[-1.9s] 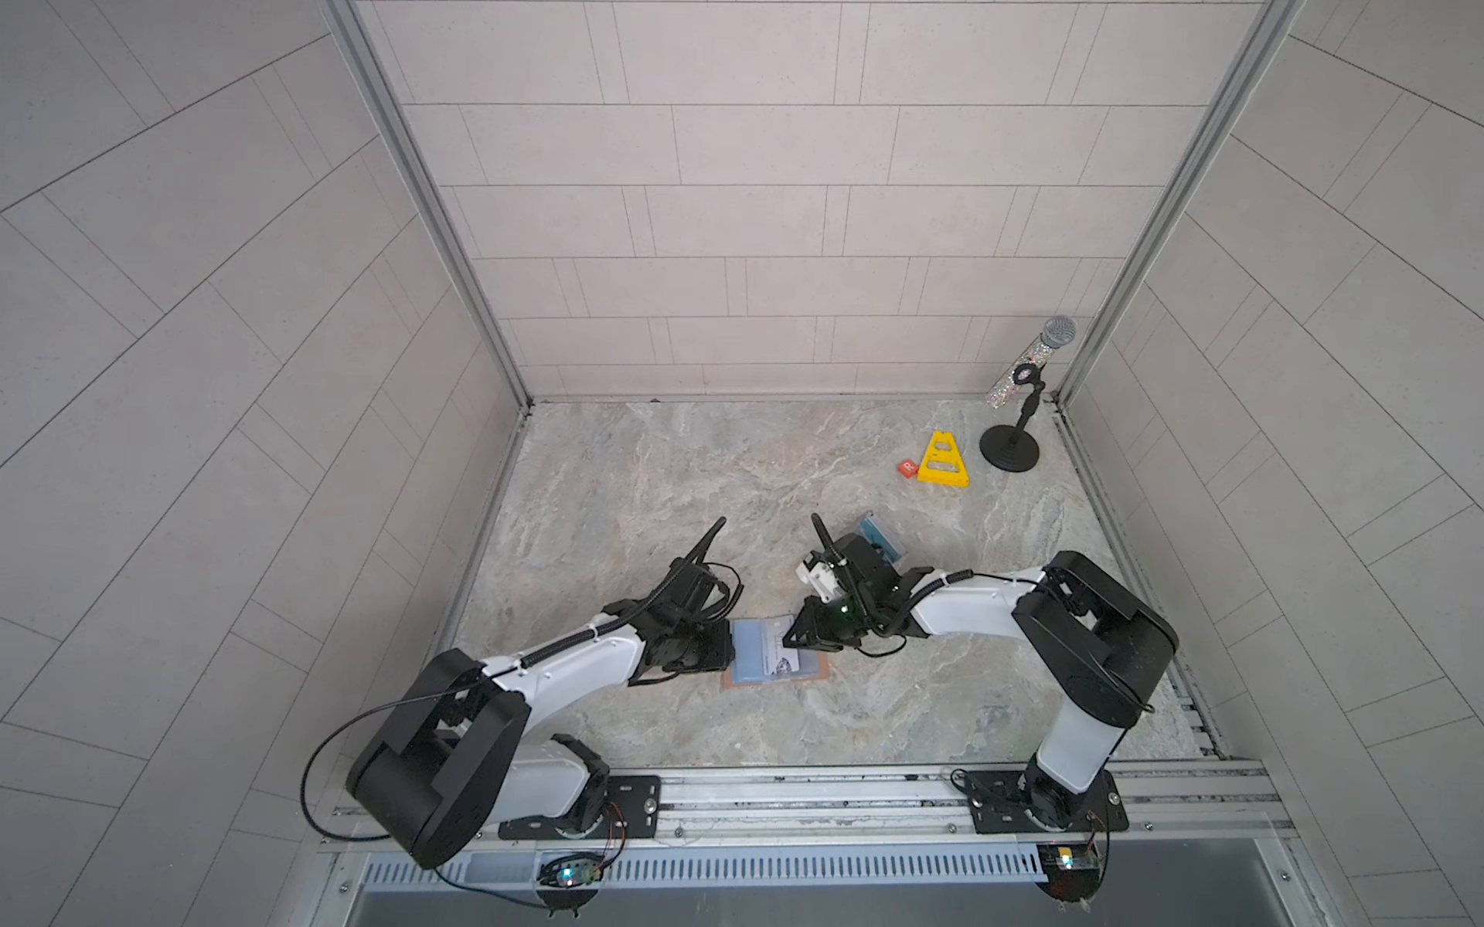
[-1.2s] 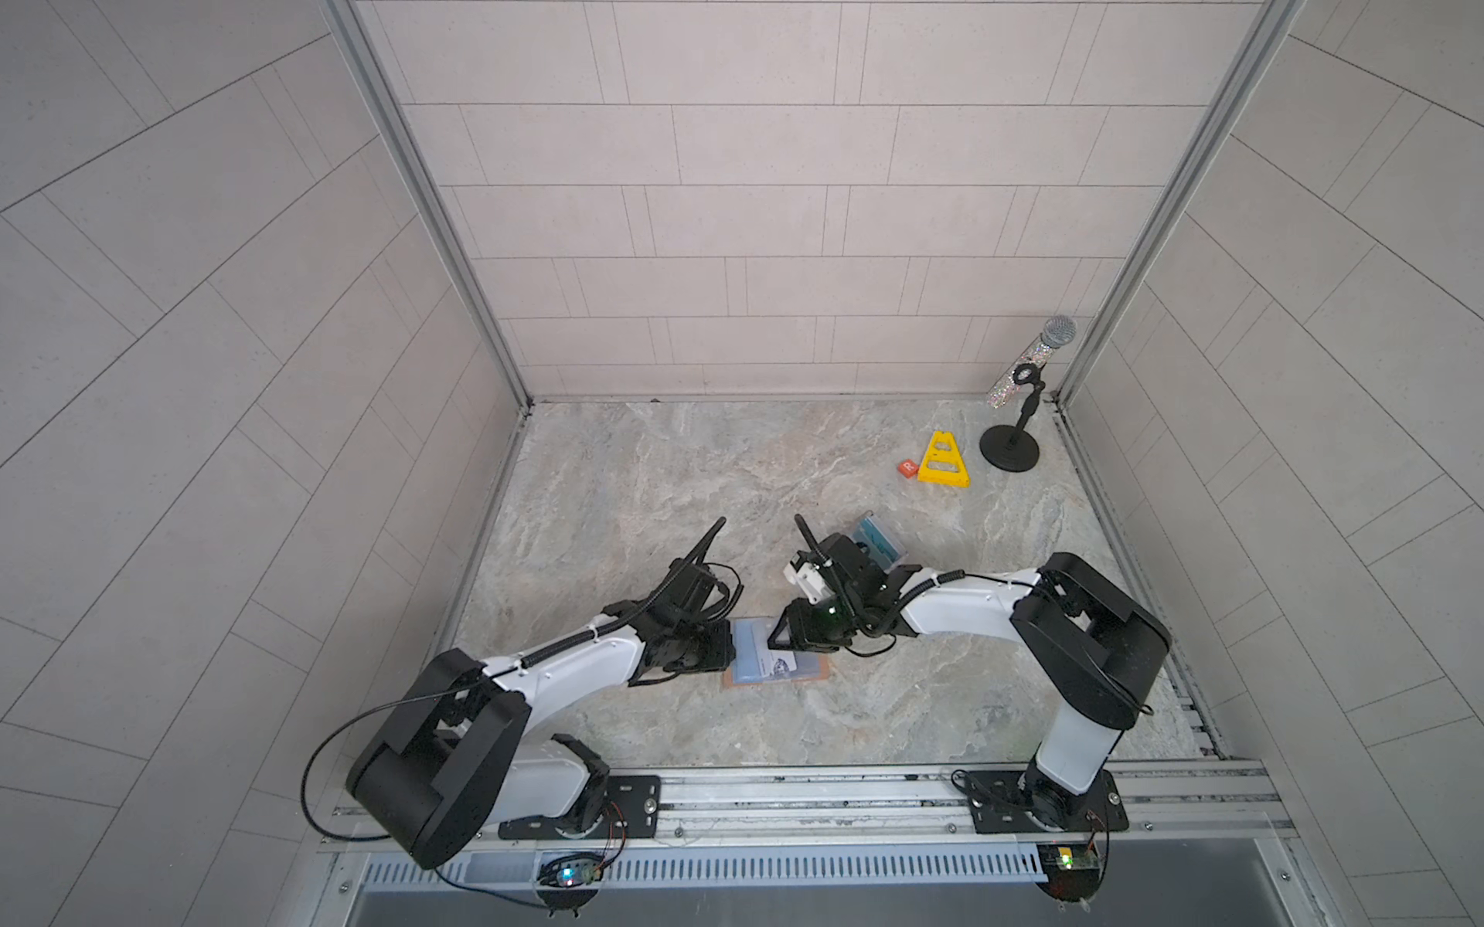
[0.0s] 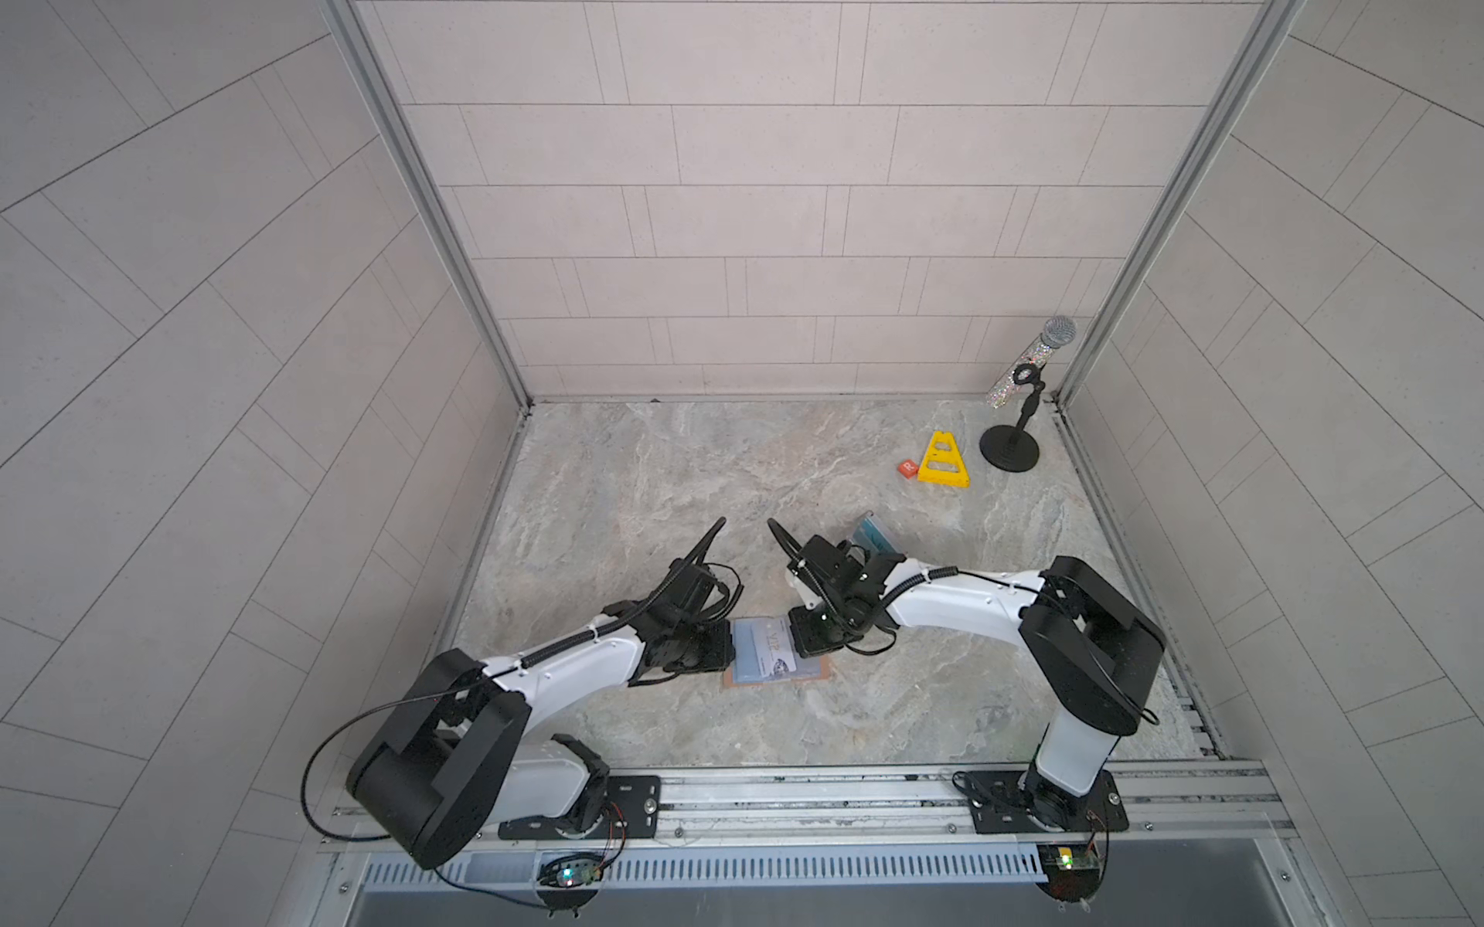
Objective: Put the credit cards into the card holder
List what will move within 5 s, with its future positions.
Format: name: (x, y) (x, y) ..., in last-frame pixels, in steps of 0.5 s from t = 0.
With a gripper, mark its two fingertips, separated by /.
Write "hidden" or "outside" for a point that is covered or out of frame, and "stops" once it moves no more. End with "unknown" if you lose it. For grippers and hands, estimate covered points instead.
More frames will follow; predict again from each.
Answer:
right gripper: (800, 656)/(795, 649) (795, 658)/(791, 651) (784, 656)/(779, 649) (779, 656)/(774, 649) (768, 651)/(763, 644) (774, 650)/(769, 643) (781, 654)/(777, 647) (779, 656)/(774, 649) (779, 656)/(774, 649) (781, 646)/(777, 639) (795, 622)/(793, 615)

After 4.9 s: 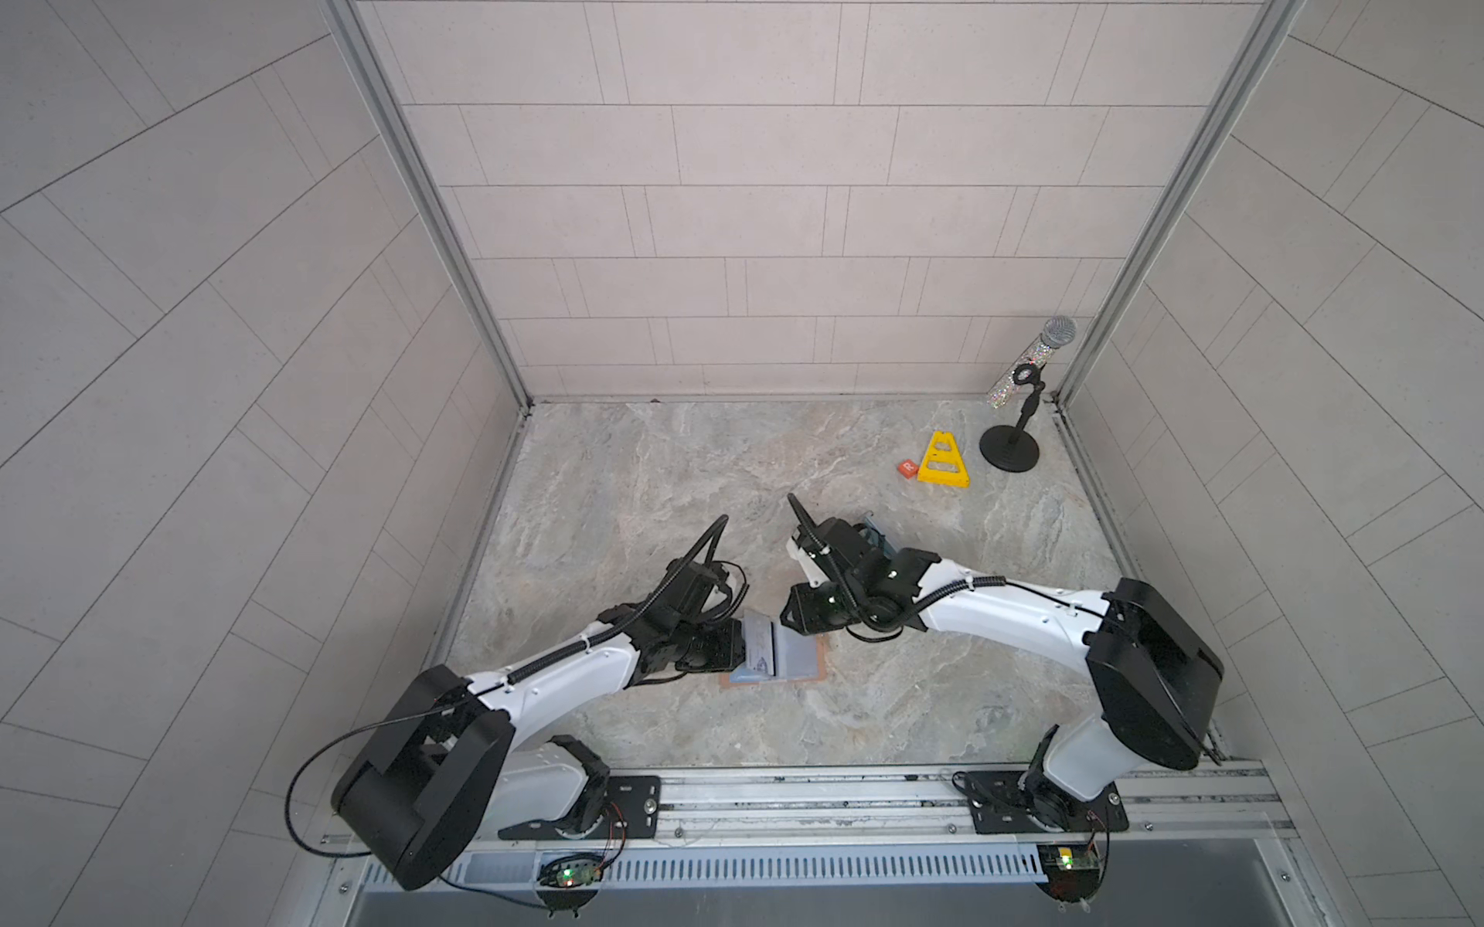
left gripper: (744, 656)/(744, 649) (773, 656)/(773, 649) (788, 658)/(788, 651) (802, 613)/(802, 607) (820, 583)/(820, 576) (841, 562)/(841, 555) (857, 550)/(857, 543) stops
right gripper: (784, 626)/(781, 619) (842, 608)/(839, 601) (867, 605)/(865, 596) (879, 570)/(875, 561) (882, 551)/(878, 542) (880, 541)/(875, 533) stops

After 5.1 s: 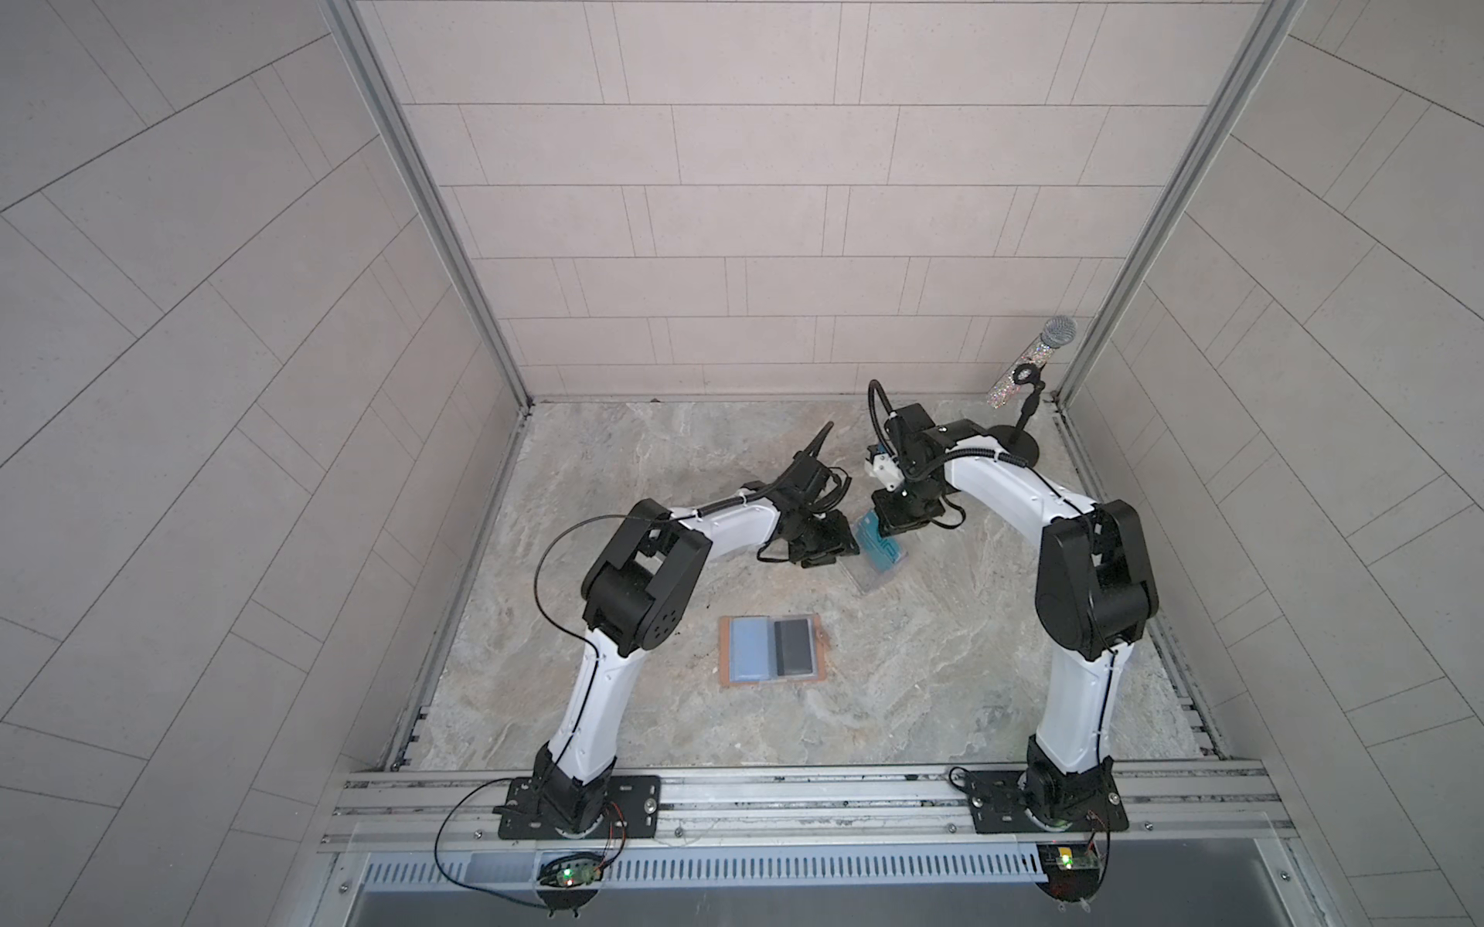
teal credit card: (879, 540) (881, 537) (883, 531) (890, 508) (888, 498) (837, 498) (814, 494) (808, 495) (797, 516) (767, 576) (765, 607)
left gripper: (858, 552)/(858, 545) (858, 552)/(858, 545) (858, 551)/(858, 544) (860, 549)/(860, 542) (844, 514)/(842, 503) (814, 510)/(814, 501) (808, 496)/(808, 489) (802, 491)/(802, 486) (793, 511)/(793, 507) (765, 569)/(765, 564) (763, 599)/(763, 594)
right gripper: (883, 535)/(879, 531) (886, 532)/(881, 528) (887, 527)/(883, 522) (895, 508)/(893, 503) (890, 501)/(888, 496) (844, 498)/(844, 494) (821, 494)/(821, 490) (816, 495)/(816, 490) (816, 508)/(816, 502) (824, 548)/(822, 541) (818, 591)/(816, 584)

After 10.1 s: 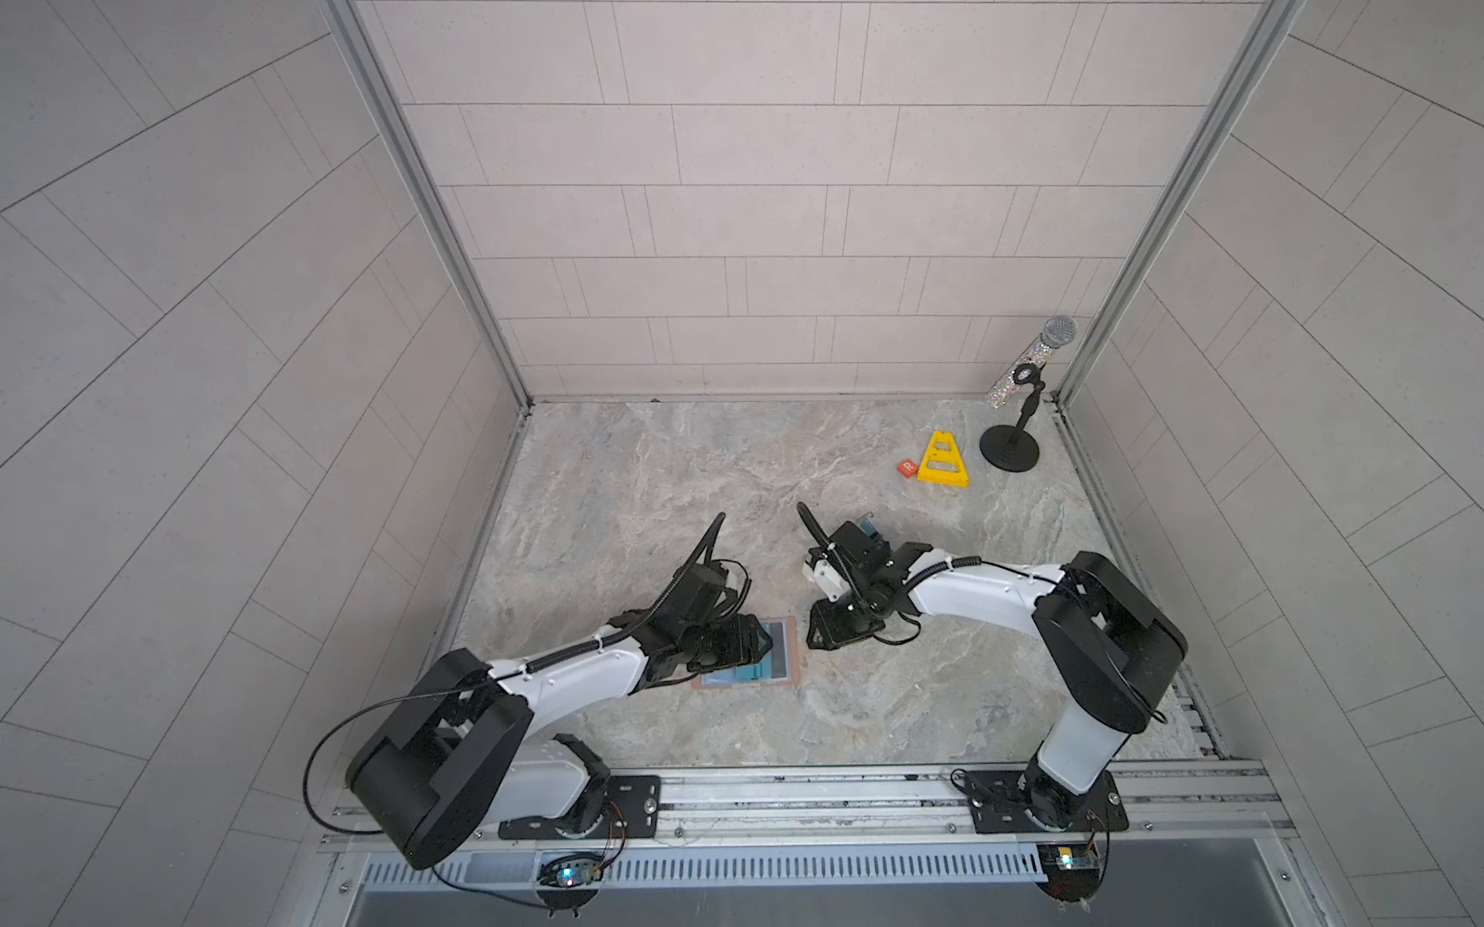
teal credit card: (751, 651) (751, 651) (750, 651) (753, 652) (758, 654) (760, 654) (769, 653) (777, 652) stops
left gripper: (770, 651)/(770, 637) (770, 651)/(770, 637) (767, 651)/(767, 639) (752, 655)/(752, 646) (736, 660)/(736, 654) (739, 660)/(739, 653) (748, 658)/(748, 651) (757, 659)/(757, 652) (763, 663)/(763, 656) (761, 660)/(761, 654) (754, 655)/(754, 648)

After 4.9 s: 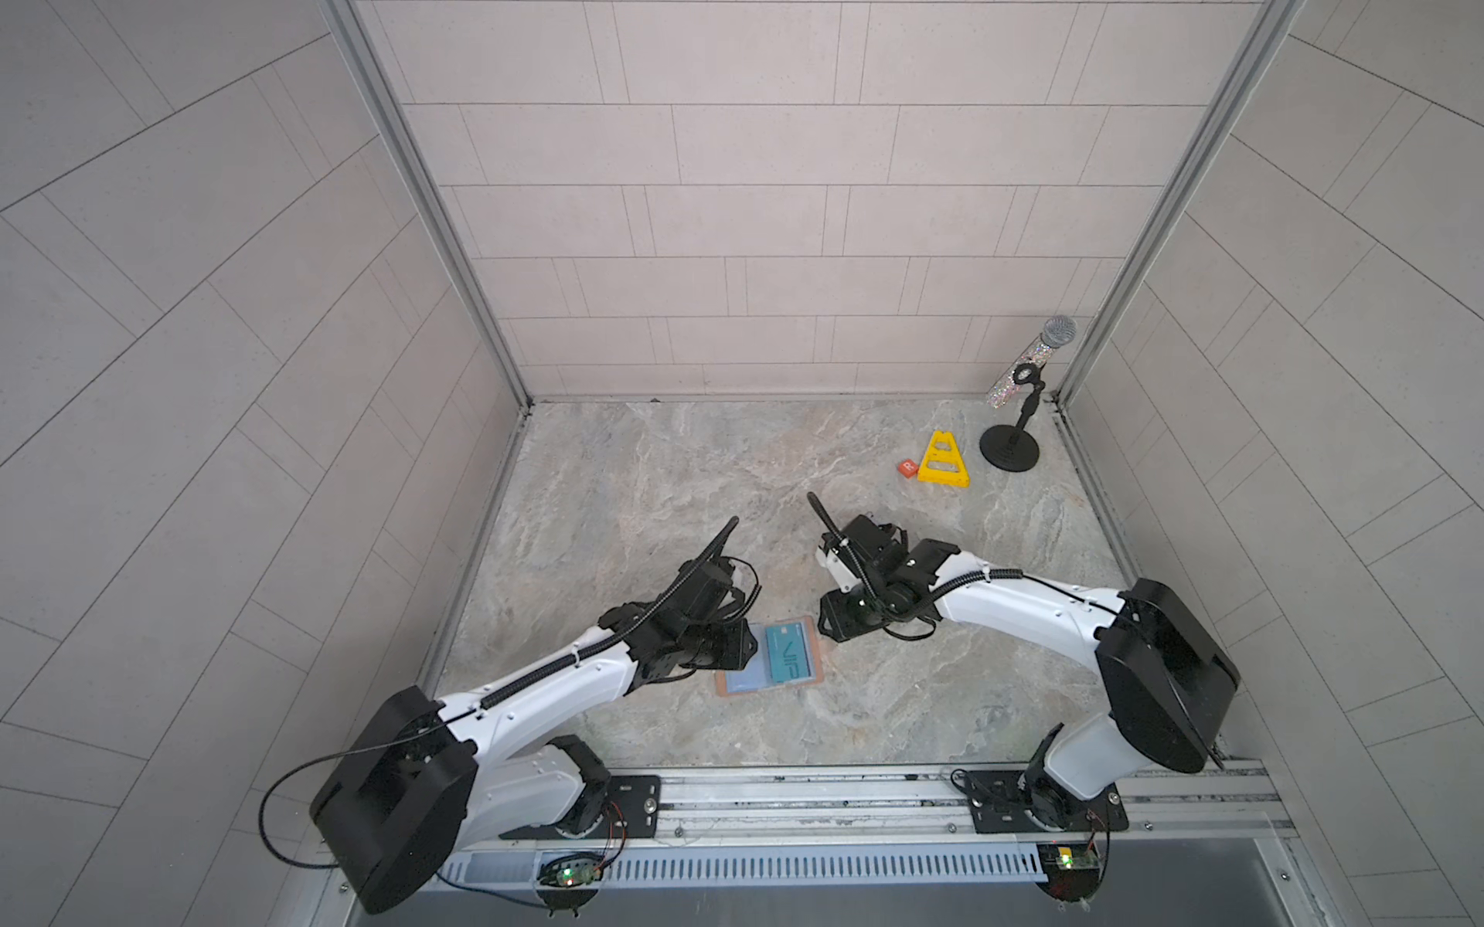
left gripper: (756, 651)/(756, 644) (747, 670)/(747, 663) (744, 674)/(744, 667) (744, 674)/(744, 667) (744, 674)/(744, 667) (744, 674)/(744, 667) (740, 670)/(741, 662) (733, 648)/(735, 639) (743, 625)/(745, 616) (793, 570)/(793, 561) (830, 549)/(830, 542)
right gripper: (821, 633)/(819, 626) (793, 630)/(791, 623) (765, 651)/(763, 644) (768, 663)/(763, 656) (772, 663)/(767, 656) (777, 663)/(772, 656) (773, 653)/(769, 646) (800, 604)/(797, 597) (862, 567)/(857, 558) (887, 544)/(880, 535) (881, 540)/(874, 533)

